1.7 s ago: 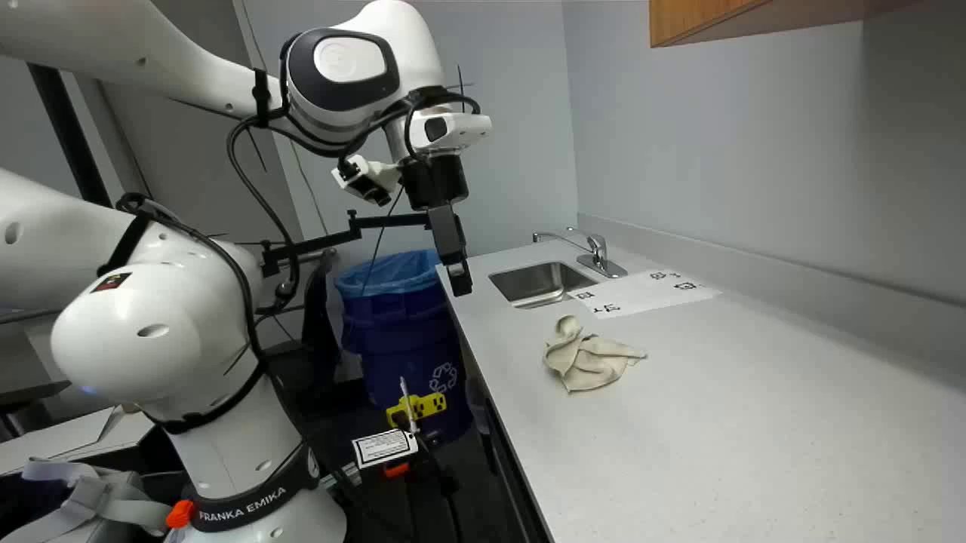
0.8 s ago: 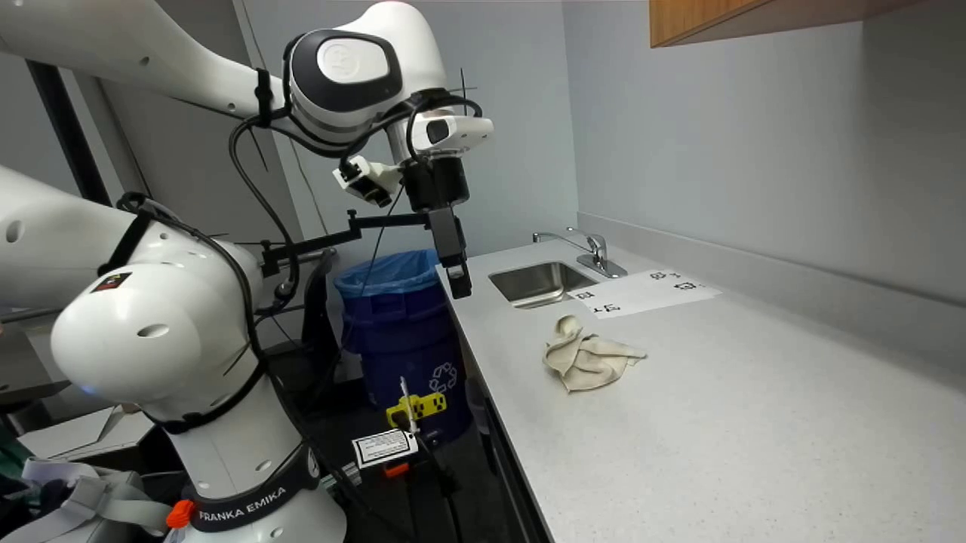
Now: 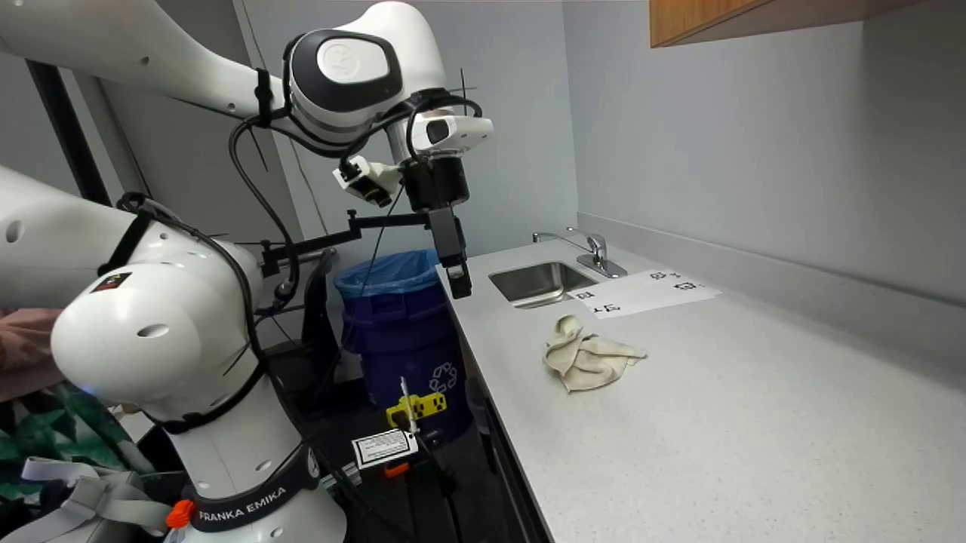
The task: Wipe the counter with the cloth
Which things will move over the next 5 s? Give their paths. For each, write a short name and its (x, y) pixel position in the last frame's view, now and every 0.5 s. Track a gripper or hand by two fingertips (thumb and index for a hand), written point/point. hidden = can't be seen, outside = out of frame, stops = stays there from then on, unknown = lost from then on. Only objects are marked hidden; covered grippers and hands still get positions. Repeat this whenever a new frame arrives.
white VR controller: hidden hidden hidden hidden hidden hidden (91, 273) (82, 255) (94, 258) hidden hidden
gripper: (464, 295)/(466, 289) (464, 295)/(466, 289) (464, 295)/(466, 289) (464, 295)/(466, 289) (468, 287)/(469, 282) (517, 271)/(505, 262) (578, 269)/(554, 258) (590, 272)/(565, 260) (590, 285)/(564, 272) (580, 321)/(556, 305) (584, 341)/(557, 325)

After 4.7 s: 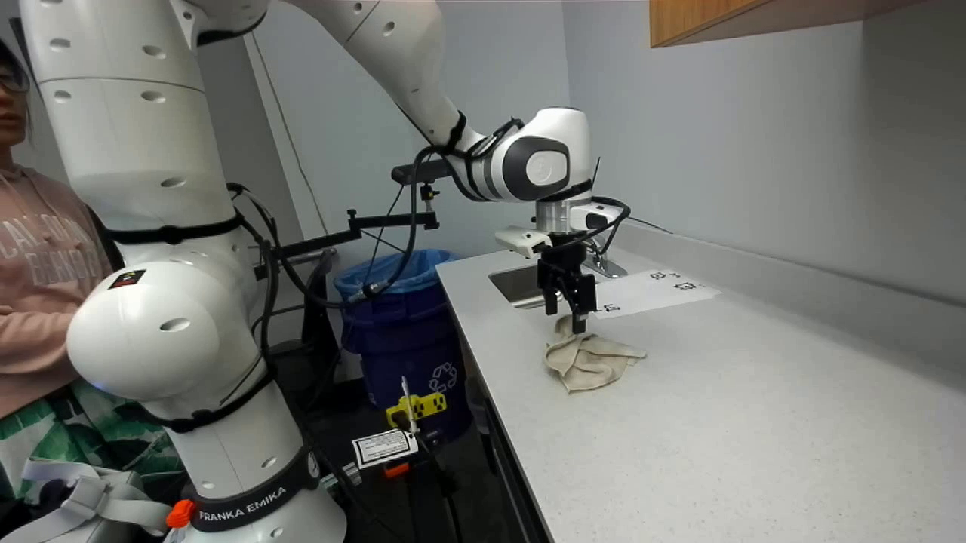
beige cloth: (587, 357) (587, 357) (587, 357) (593, 359) (603, 362) (623, 381) (619, 376) (612, 368) (607, 361) (606, 357) (619, 381)
white VR controller: hidden hidden hidden hidden (104, 327) (61, 349) hidden hidden hidden (91, 335) (69, 340)
human hand on the left: outside outside outside outside (109, 339)/(133, 348) (73, 354)/(103, 363) outside outside outside (95, 345)/(122, 354) (80, 349)/(108, 357)
gripper: (579, 331)/(554, 315) (593, 343)/(565, 328) (591, 350)/(564, 334) (584, 363)/(565, 348) (589, 362)/(584, 358) (614, 380)/(611, 377) (626, 418)/(624, 413) (619, 397)/(617, 393) (591, 353)/(588, 350) (585, 350)/(582, 348) (614, 376)/(612, 373)

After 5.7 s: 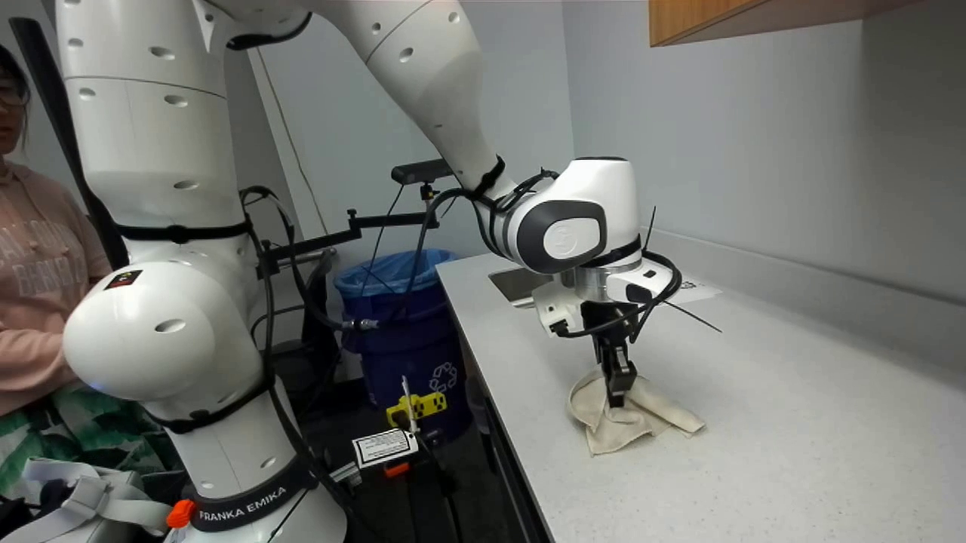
beige cloth: (625, 407) (593, 360) (586, 350) (599, 380) (612, 411) (600, 386) (595, 365) (613, 375) (618, 385) stops
white VR controller: hidden hidden (112, 320) hidden hidden hidden hidden (99, 316) (93, 300) (47, 276) (8, 253)
human hand on the left: outside outside (115, 333)/(137, 342) outside outside outside outside (100, 332)/(125, 341) outside (65, 281)/(105, 268) (21, 253)/(54, 242)
human hand on the right: outside (82, 232)/(74, 219) outside outside outside outside outside outside outside (46, 338)/(37, 361) (32, 335)/(26, 363)
gripper: (617, 406)/(614, 402) (583, 361)/(580, 359) (575, 351)/(572, 348) (606, 387)/(603, 383) (607, 414)/(604, 410) (586, 377)/(583, 374) (582, 362)/(580, 359) (609, 378)/(606, 375) (610, 384)/(603, 376) (604, 372)/(584, 353) (595, 346)/(571, 326)

